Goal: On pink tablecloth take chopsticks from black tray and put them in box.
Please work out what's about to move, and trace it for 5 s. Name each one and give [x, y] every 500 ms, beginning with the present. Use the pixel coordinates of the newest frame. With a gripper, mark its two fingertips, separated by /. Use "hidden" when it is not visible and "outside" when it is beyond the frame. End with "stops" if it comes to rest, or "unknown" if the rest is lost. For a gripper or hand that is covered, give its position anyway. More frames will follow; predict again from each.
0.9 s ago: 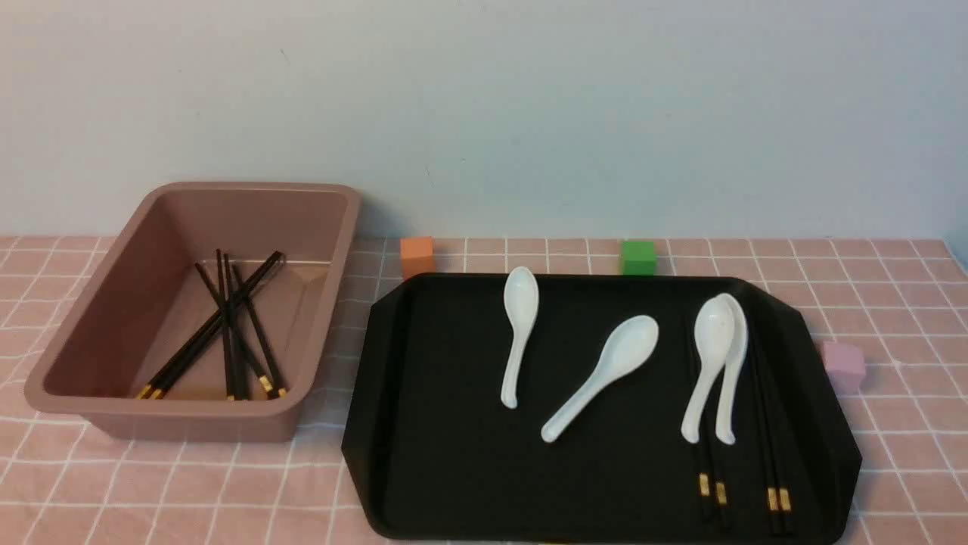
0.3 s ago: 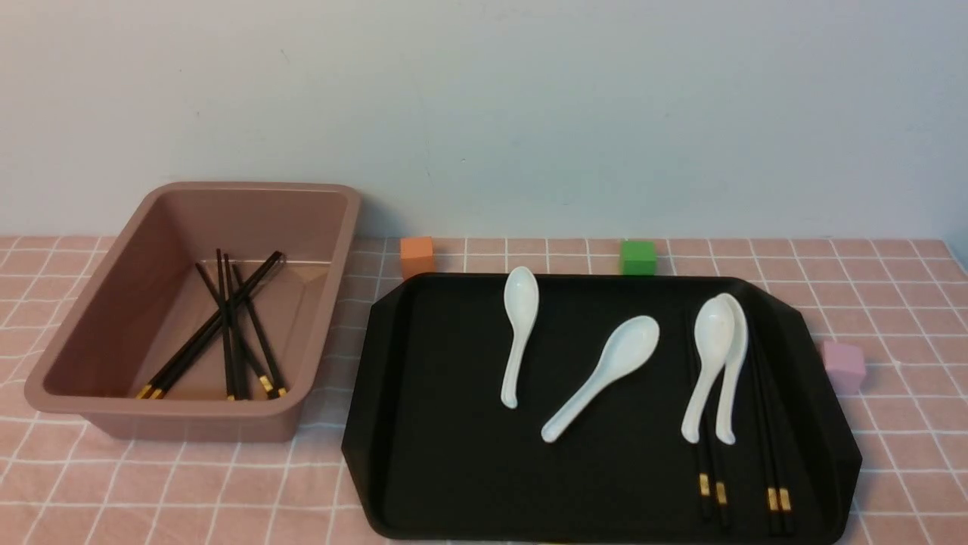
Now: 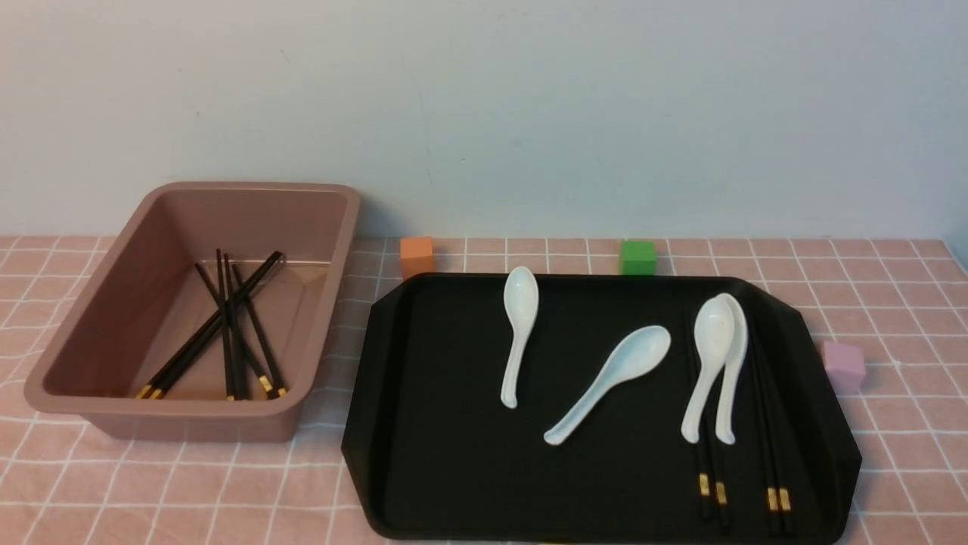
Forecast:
black chopsticks with gold bands: [767, 421] [767, 421] [767, 421] [767, 421] [767, 421] [766, 421] [762, 421] [757, 411] [659, 328] [288, 197] [275, 250]
white ceramic spoon: [613, 377] [613, 377] [613, 377] [610, 375] [607, 373] [611, 377] [611, 377] [600, 372] stops
white ceramic spoon: [708, 363] [708, 363] [708, 363] [708, 363] [708, 363] [708, 363] [708, 363] [657, 365] stops
white ceramic spoon: [731, 362] [731, 362] [731, 362] [731, 362] [731, 362] [731, 362] [731, 362] [696, 353] [698, 358] [716, 357] [709, 357]
robot's right gripper: outside outside outside [864, 487]/[866, 487] [770, 456]/[798, 456] [733, 472]/[786, 472] [747, 471]/[777, 471] [769, 466]/[788, 466] [667, 364]/[686, 362] [261, 255]/[281, 250] [234, 301]/[274, 290]

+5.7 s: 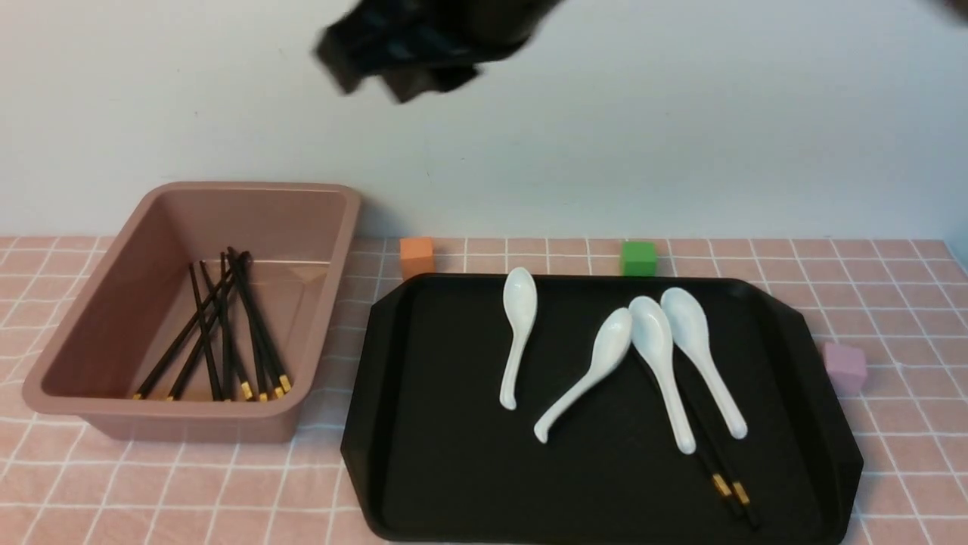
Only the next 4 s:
robot's right gripper: [405, 88]/[422, 79] [669, 231]/[669, 231] [825, 247]/[825, 246] outside outside stops

